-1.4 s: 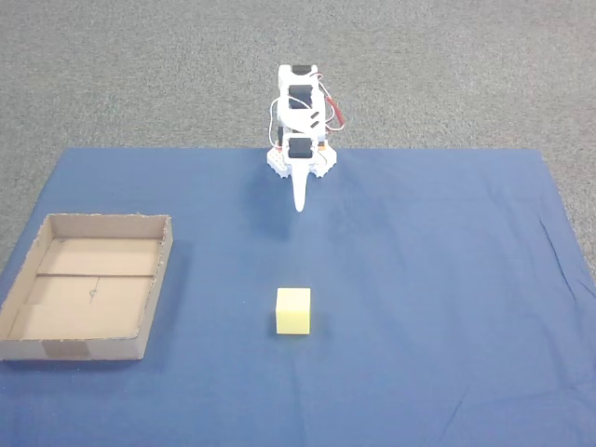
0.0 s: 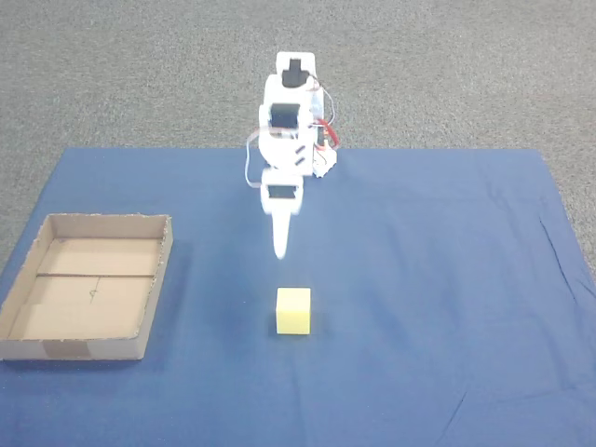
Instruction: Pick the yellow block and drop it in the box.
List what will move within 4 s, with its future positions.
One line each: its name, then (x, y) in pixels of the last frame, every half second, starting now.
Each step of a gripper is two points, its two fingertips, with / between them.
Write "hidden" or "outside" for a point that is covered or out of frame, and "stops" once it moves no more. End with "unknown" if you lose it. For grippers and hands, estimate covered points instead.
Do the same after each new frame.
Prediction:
yellow block: (293, 311) (294, 308) (293, 279) (246, 237) (136, 228) (90, 250) (89, 278) stops
white robot gripper: (280, 258)/(282, 247) (289, 297)/(290, 281) (293, 294)/(293, 276) (244, 249)/(249, 236) (126, 232)/(142, 226) (80, 245)/(104, 237) (135, 226)/(155, 221) (296, 205)/(296, 202) (299, 210)/(299, 208)

